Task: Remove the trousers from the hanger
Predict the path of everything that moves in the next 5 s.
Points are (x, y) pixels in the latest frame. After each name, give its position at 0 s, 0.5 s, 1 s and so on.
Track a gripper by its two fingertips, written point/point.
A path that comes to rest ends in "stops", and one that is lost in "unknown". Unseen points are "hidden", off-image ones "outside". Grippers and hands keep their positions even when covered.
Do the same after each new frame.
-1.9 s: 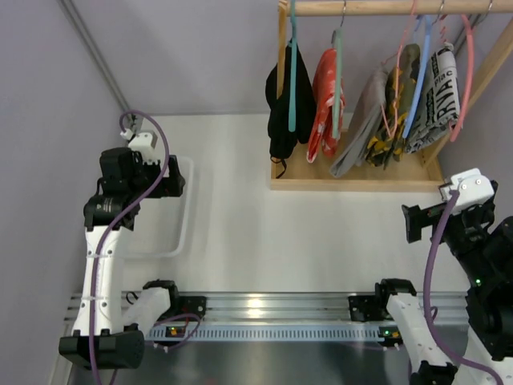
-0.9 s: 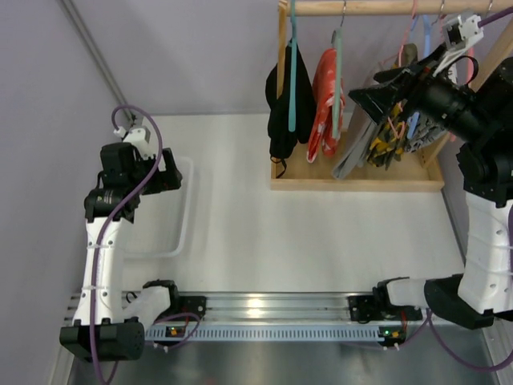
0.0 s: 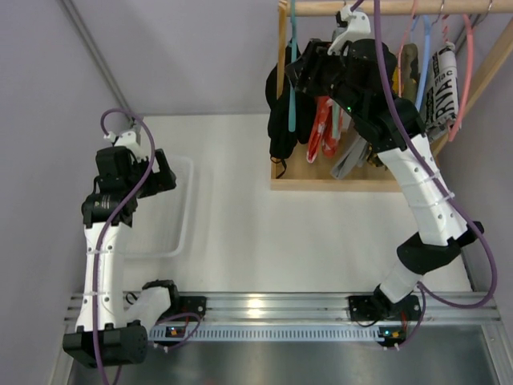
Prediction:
black trousers: (290, 107) (290, 107) (290, 106) (289, 106) (289, 105) (289, 104) (290, 102) (297, 100) (305, 113) (309, 150) (314, 162)
teal plastic hanger: (293, 71) (293, 71) (292, 70) (290, 70) (291, 69) (292, 69) (295, 67) (310, 68) (320, 83) (324, 124) (329, 134)
pale green hanger: (337, 79) (337, 79) (339, 78) (343, 78) (343, 78) (341, 78) (342, 78) (345, 78) (348, 75) (348, 71) (349, 71)
robot's left gripper: (142, 183)/(173, 178) (142, 184)/(172, 178) (143, 184)/(173, 177) (144, 184)/(174, 177) (144, 184)/(174, 177) (144, 184)/(174, 177) (145, 184)/(174, 177) (150, 176)/(179, 172) (165, 162)/(192, 172) (182, 155)/(206, 176) (265, 163)/(282, 193)
robot's right gripper: (287, 68)/(303, 69) (278, 72)/(290, 74) (288, 62)/(289, 62) (285, 61)/(287, 63) (275, 62)/(279, 66) (274, 65)/(274, 66) (275, 56)/(275, 57) (290, 51)/(290, 51) (302, 78)/(302, 78) (310, 124)/(310, 124) (312, 134)/(312, 134)

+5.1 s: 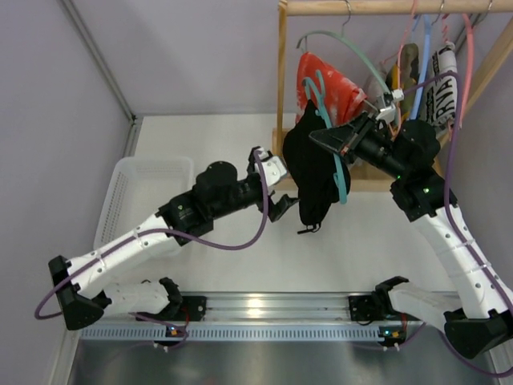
black trousers: (315, 163) (314, 161) (316, 157) (314, 156) (313, 156) (318, 154) (314, 153) (312, 158) (281, 123) (183, 100) (111, 164)
teal plastic hanger: (329, 135) (328, 130) (329, 127) (327, 127) (326, 125) (327, 124) (326, 124) (320, 134) (317, 139) (313, 148) (309, 150)
robot's left gripper: (279, 167)/(297, 198) (308, 173)/(331, 201) (312, 166)/(334, 187) (304, 164)/(306, 166) (304, 167)/(316, 178) (318, 163)/(329, 171) (314, 163)/(314, 163) (301, 146)/(301, 147) (253, 81)/(254, 81) (145, 74)/(145, 74) (75, 151)/(75, 150)
robot's right gripper: (312, 133)/(312, 134) (312, 127)/(312, 127) (312, 123)/(312, 123) (313, 121)/(313, 122) (311, 119)/(311, 120) (311, 118)/(311, 119) (311, 118)/(311, 119) (308, 134)/(308, 134) (306, 142)/(306, 142) (304, 151)/(304, 152) (300, 157)/(300, 157)

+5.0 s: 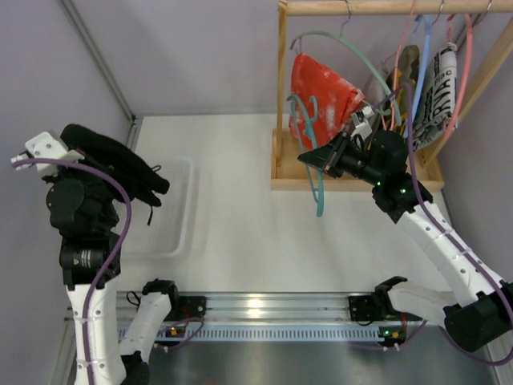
black trousers: (111, 164) (111, 212) (151, 200) stops
teal plastic hanger: (309, 150) (309, 152) (310, 144) (310, 126) (307, 95) (299, 72) (295, 65) (291, 64) (289, 66) (296, 66) (295, 63)
robot's left gripper: (78, 145)/(79, 145) (96, 181)/(96, 181) (141, 178)/(142, 178) (136, 172)/(165, 165) (130, 158)/(164, 158) (138, 157)/(171, 161) (138, 161)/(171, 165) (138, 163)/(171, 166) stops
robot's right gripper: (300, 157)/(300, 157) (300, 160)/(300, 160) (301, 153)/(301, 154) (302, 137)/(302, 137) (294, 104)/(294, 104) (284, 71)/(284, 72) (282, 57)/(283, 57) (275, 67)/(279, 69) (275, 77)/(290, 87) (286, 86)/(304, 97) (295, 102)/(314, 108)

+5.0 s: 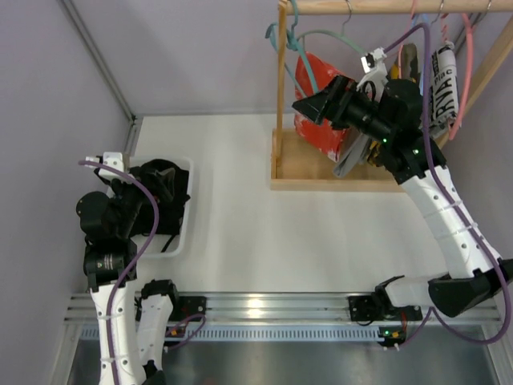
pale green hanger: (349, 70) (348, 70) (349, 70) (349, 71) (347, 73) (344, 73) (342, 75) (342, 76) (343, 78) (334, 78) (327, 75)
robot's right gripper: (296, 102)/(314, 108) (317, 110)/(341, 108) (348, 71)/(366, 71) (347, 56)/(364, 56) (360, 31)/(377, 29) (336, 49)/(355, 49) (326, 51)/(338, 55) (321, 53)/(326, 60) (324, 36)/(326, 51) (325, 48)/(325, 56) (323, 53)/(323, 54)

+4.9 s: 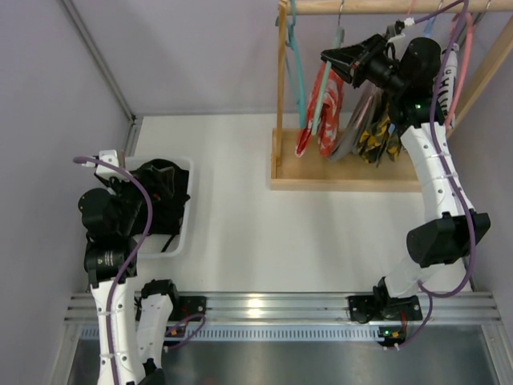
red and white trousers: (321, 107) (318, 104) (317, 88) (321, 120) (321, 145) (325, 149) (331, 143) (332, 142) (332, 141) (333, 139) (330, 147)
pale green hanger: (327, 75) (326, 71) (327, 69) (334, 103) (340, 133) (344, 142) (348, 138) (348, 138) (350, 139) (355, 142) (351, 150)
robot's left gripper: (140, 170)/(171, 169) (140, 170)/(172, 169) (141, 169)/(172, 170) (150, 167)/(182, 176) (177, 160)/(204, 178) (269, 170)/(287, 200) (302, 161)/(325, 189) (311, 154)/(334, 177) (310, 155)/(330, 175) (315, 156)/(333, 174) (319, 163)/(320, 163)
robot's right gripper: (323, 53)/(323, 54) (321, 45)/(321, 46) (322, 39)/(322, 40) (328, 79)/(327, 80) (334, 113)/(334, 114) (337, 121)/(337, 122) (341, 117)/(341, 118) (340, 115)/(340, 116) (346, 113)/(346, 114) (350, 118)/(350, 119) (345, 133)/(345, 133)

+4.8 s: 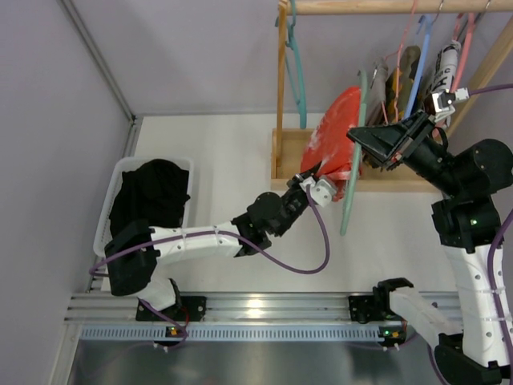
red and white trousers: (333, 143) (324, 156) (313, 172) (315, 172) (326, 151) (286, 151) (213, 165) (123, 194) (74, 233) (103, 222) (135, 209)
pale green hanger: (355, 149) (342, 152) (328, 156) (327, 170) (328, 194) (335, 203) (340, 206) (341, 207) (341, 204) (341, 201) (341, 198)
robot's left gripper: (322, 161)/(326, 165) (307, 154)/(308, 155) (308, 136)/(309, 137) (317, 135)/(318, 136) (318, 101)/(320, 103) (292, 85)/(294, 87) (187, 106)/(188, 107) (66, 156)/(68, 155) (9, 205)/(12, 203) (63, 163)/(64, 162) (111, 164)/(113, 164)
robot's right gripper: (349, 129)/(349, 130) (336, 140)/(336, 140) (329, 158)/(329, 158) (324, 179)/(324, 180) (323, 208)/(324, 208) (327, 204)/(327, 205) (328, 205)/(328, 205) (329, 205)/(330, 205) (329, 202)/(330, 202) (329, 200)/(329, 200) (329, 196)/(330, 196)

